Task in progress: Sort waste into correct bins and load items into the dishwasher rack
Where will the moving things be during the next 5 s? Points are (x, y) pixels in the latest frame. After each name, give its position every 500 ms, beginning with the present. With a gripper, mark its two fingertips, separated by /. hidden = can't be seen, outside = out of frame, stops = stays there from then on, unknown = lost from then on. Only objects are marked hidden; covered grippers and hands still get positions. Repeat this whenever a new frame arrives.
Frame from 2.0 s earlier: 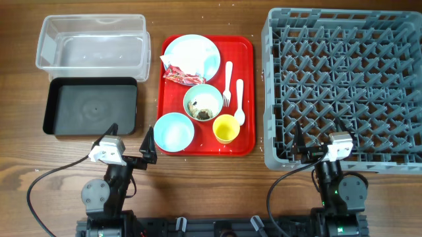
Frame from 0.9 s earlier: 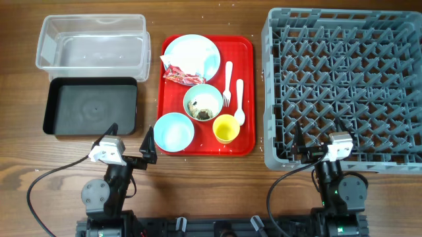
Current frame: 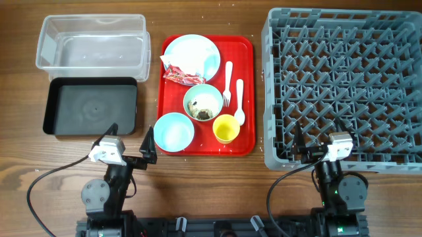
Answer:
white crumpled napkin: (187, 58) (187, 58) (187, 58) (187, 58) (187, 58) (187, 58) hidden hidden hidden (161, 18) (112, 31)
red wrapper: (183, 76) (183, 76) (183, 76) (183, 76) (183, 76) (183, 76) (184, 76) (186, 76) (183, 69) (156, 46) (113, 56)
robot's left gripper: (117, 124)/(151, 128) (117, 124)/(151, 128) (117, 124)/(151, 128) (119, 120)/(152, 124) (120, 70)/(154, 69) (160, 50)/(192, 49) (173, 69)/(201, 60) (184, 72)/(200, 66) (191, 67)/(191, 67) (148, 29)/(148, 29) (105, 44)/(121, 31)
robot's right gripper: (298, 122)/(335, 118) (298, 122)/(335, 118) (298, 122)/(335, 118) (300, 116)/(341, 107) (303, 74)/(345, 65) (287, 78)/(321, 73) (285, 86)/(319, 83) stops

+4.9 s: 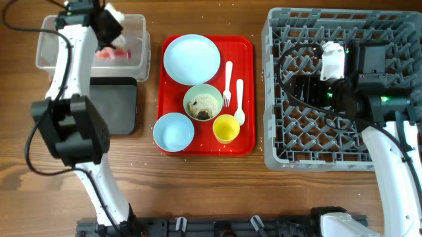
white crumpled napkin: (113, 28) (108, 43) (107, 46) (107, 46) (107, 46) (107, 46) (107, 46) (107, 46) hidden hidden (107, 46)
red wrapper: (112, 54) (115, 64) (115, 67) (115, 67) (115, 67) (115, 67) (115, 67) (115, 67) hidden hidden (115, 67)
green bowl: (203, 103) (203, 103) (203, 103) (203, 103) (203, 103) (203, 103) (203, 103) (196, 101) (169, 96) (143, 92) (110, 91)
rice and food scraps: (203, 107) (203, 107) (203, 107) (203, 107) (203, 107) (203, 107) (203, 107) (197, 106) (170, 101) (143, 96) (107, 93)
robot's left gripper: (107, 38)/(116, 31) (96, 37)/(118, 22) (146, 64)/(171, 59) (195, 82)/(219, 84) (216, 97)/(233, 97) (219, 103)/(226, 102) (221, 103)/(226, 102) (221, 102)/(222, 102) (215, 89)/(215, 89) (168, 79)/(168, 79) (121, 71)/(121, 71)

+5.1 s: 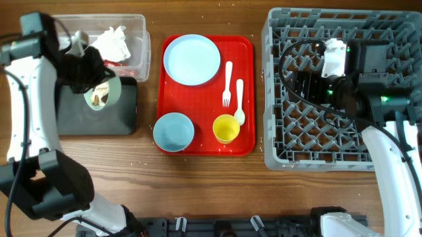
green bowl: (103, 91) (109, 94) (114, 92) (110, 84) (103, 79) (104, 80) (101, 81) (97, 81) (106, 79) (142, 84) (193, 98)
rice and food scraps: (100, 93) (106, 97) (109, 104) (105, 110) (100, 110) stops
robot's left gripper: (115, 75)/(115, 75) (120, 79)/(120, 79) (110, 78)/(110, 78) (103, 70)/(103, 69) (94, 64)/(94, 64) (94, 64)/(94, 64) (95, 69)/(95, 69) (83, 59)/(83, 59) (94, 68)/(94, 68) (168, 68)/(168, 68) (210, 100)/(215, 102)

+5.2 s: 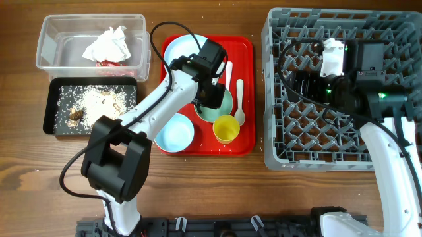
yellow cup: (226, 129) (227, 130) (228, 131) (229, 113) (228, 83) (240, 78) (262, 88) (284, 97) (306, 137) (298, 138) (295, 140)
robot's left gripper: (208, 100)/(217, 102) (209, 101)/(229, 106) (214, 125)/(229, 128) (218, 129)/(218, 129) (217, 77)/(217, 77) (217, 77)/(217, 77) (217, 78)/(217, 75) (204, 75)/(212, 69) (176, 80)/(190, 74) (172, 80)/(188, 73) (171, 80)/(187, 73)
robot's right gripper: (285, 82)/(319, 82) (285, 81)/(319, 81) (285, 81)/(319, 82) (282, 80)/(314, 82) (256, 78)/(271, 64) (231, 80)/(238, 64) (225, 77)/(230, 67) (281, 90)/(297, 94) (305, 133)/(326, 143) (292, 134)/(312, 141) (286, 127)/(320, 137)

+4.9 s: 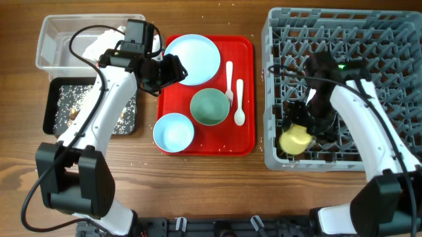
green bowl: (210, 107) (210, 106) (211, 106) (211, 103) (211, 90) (287, 30) (309, 11) (309, 14) (309, 17) stops
yellow cup: (295, 140) (293, 143) (291, 146) stops
robot's left gripper: (171, 80)/(187, 73) (153, 69)/(171, 62) (108, 63)/(138, 47) stops
robot's right gripper: (286, 130)/(317, 140) (273, 78)/(300, 84) (228, 89)/(246, 92) (226, 104)/(228, 104) (232, 90)/(232, 90) (330, 32)/(330, 32) (317, 5)/(318, 5) (322, 19)/(322, 19) (307, 24)/(314, 20) (291, 33)/(305, 27) (314, 13)/(332, 25)

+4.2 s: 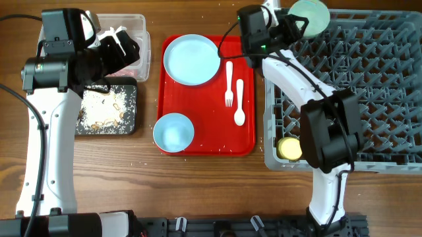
green bowl: (309, 18) (309, 18) (309, 18) (309, 18) hidden hidden (307, 9) (302, 16) (294, 20) (288, 28) (286, 30)
robot's right gripper: (297, 27)/(307, 20) (268, 33)/(294, 30) (316, 26)/(330, 38) (313, 34)/(317, 39) (329, 30)/(329, 30) outside (318, 2)/(318, 1) (312, 11)/(312, 11) (297, 17)/(299, 16) (269, 25)/(280, 13) (241, 38)/(262, 23)

